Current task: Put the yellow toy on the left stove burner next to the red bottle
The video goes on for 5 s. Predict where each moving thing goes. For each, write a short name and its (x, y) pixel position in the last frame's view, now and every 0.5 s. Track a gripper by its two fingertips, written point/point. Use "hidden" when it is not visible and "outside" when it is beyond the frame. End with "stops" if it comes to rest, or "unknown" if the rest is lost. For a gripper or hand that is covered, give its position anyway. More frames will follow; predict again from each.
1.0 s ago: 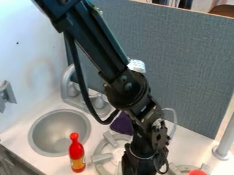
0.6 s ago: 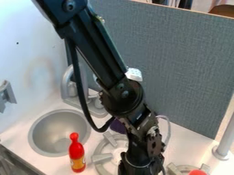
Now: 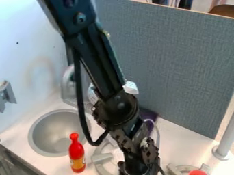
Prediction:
yellow plush duck toy: hidden hidden hidden hidden (128, 165) (119, 150) stops
black robot gripper: outside outside outside outside outside (114, 152)/(124, 159) (111, 150)/(123, 157) (108, 147)/(124, 157) (105, 145)/(125, 157) (146, 154)/(169, 168) (171, 159)/(196, 174)

